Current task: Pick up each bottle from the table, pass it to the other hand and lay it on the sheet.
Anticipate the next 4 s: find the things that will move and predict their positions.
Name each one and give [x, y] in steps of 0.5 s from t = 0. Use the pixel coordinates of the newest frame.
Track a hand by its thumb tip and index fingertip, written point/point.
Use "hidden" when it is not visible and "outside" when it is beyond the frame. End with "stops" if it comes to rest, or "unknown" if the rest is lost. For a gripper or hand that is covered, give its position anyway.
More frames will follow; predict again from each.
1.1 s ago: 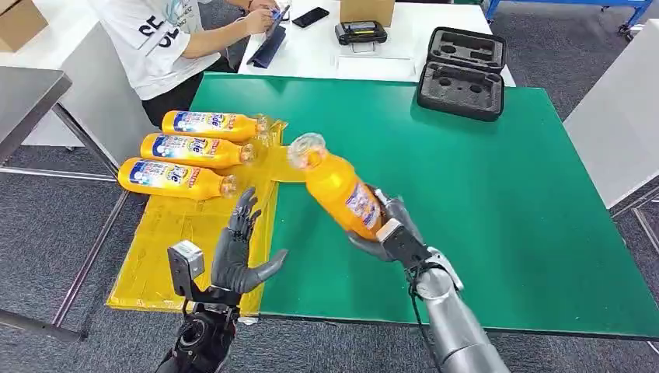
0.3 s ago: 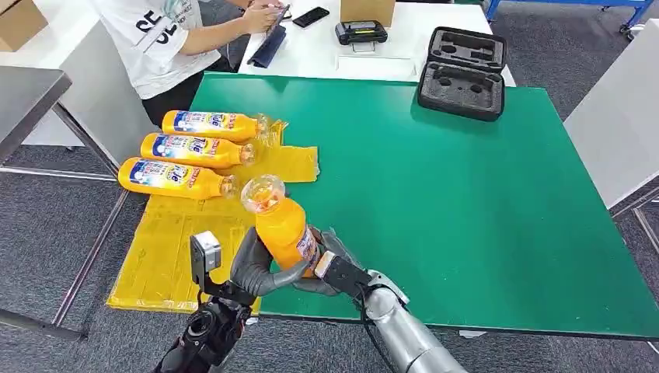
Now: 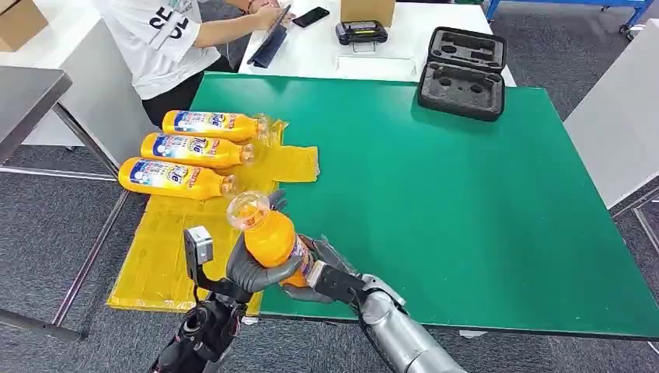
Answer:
orange drink bottle: [272, 241] [271, 247] [273, 250] [277, 250] [251, 229] [211, 201] [147, 208] [149, 239] [167, 234]
left robot hand: [303, 259]/[282, 192] [293, 266]/[286, 215] [296, 268]/[292, 225] [304, 266]/[298, 225] [279, 247]/[250, 200] [231, 222]/[207, 174] [168, 231]/[181, 189] [164, 256]/[186, 221] [181, 252]/[203, 218]
right robot hand: [282, 287]/[299, 236] [282, 291]/[297, 240] [283, 294]/[298, 241] [284, 296]/[300, 237] [311, 270]/[318, 214] [352, 247]/[346, 193] [418, 229]/[416, 166] [387, 233]/[420, 163] [376, 236]/[415, 166]
human hand on the left: [275, 9]/[286, 13] [275, 9]/[285, 12] [274, 7]/[285, 10] [273, 6]/[283, 9] [271, 6]/[281, 9] [270, 6]/[280, 9] [268, 6]/[278, 8] [267, 6]/[277, 8] [263, 5]/[268, 1]
human hand on the right: [279, 10]/[292, 15] [276, 7]/[289, 15] [276, 6]/[288, 15] [276, 6]/[289, 15] [274, 5]/[286, 13] [271, 4]/[281, 11] [268, 4]/[278, 8] [268, 4]/[278, 10] [268, 6]/[276, 13]

